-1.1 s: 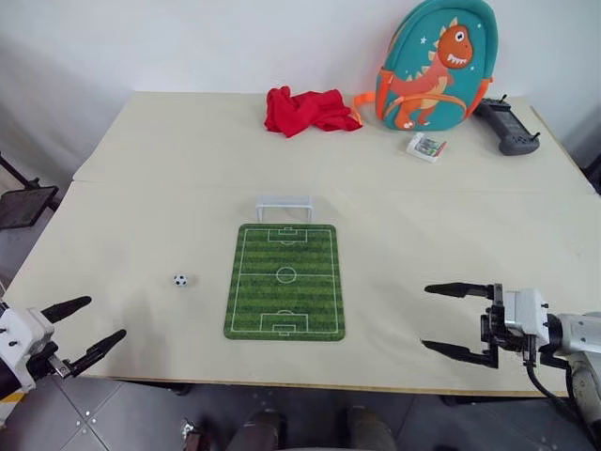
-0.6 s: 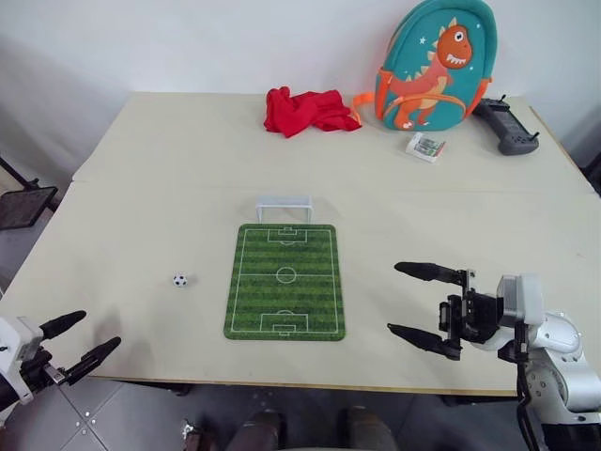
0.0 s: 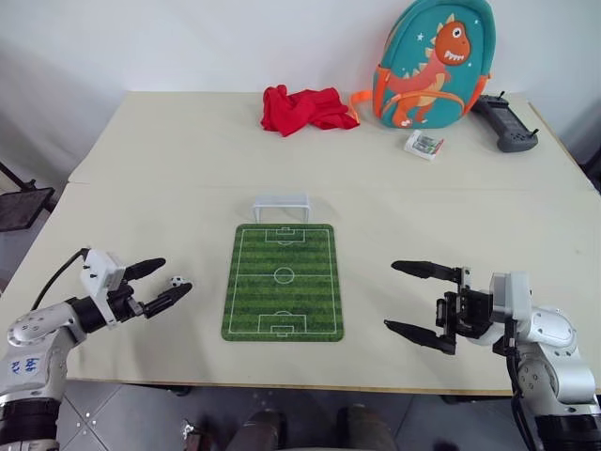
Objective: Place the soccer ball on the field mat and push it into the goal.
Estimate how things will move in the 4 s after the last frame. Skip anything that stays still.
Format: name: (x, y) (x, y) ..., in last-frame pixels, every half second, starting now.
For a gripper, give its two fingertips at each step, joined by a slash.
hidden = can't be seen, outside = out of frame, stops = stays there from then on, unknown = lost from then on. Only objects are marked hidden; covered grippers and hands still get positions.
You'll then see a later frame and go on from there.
small soccer ball: (177, 282) (183, 277) (221, 255) (285, 309) (289, 322) (287, 317) (287, 312) (288, 311) (288, 287)
left gripper: (166, 260)/(193, 285) (183, 262)/(200, 280) (228, 246)/(235, 259) (296, 303)/(297, 320) (302, 312)/(303, 337) (295, 302)/(299, 334) (276, 310)/(281, 337) (281, 334)/(284, 343) (301, 298)/(303, 303)
right gripper: (391, 265)/(383, 320) (395, 269)/(387, 325) (421, 269)/(414, 324) (426, 295)/(429, 353) (418, 299)/(422, 358) (412, 302)/(416, 361) (408, 300)/(411, 360) (414, 297)/(414, 357) (419, 297)/(415, 355)

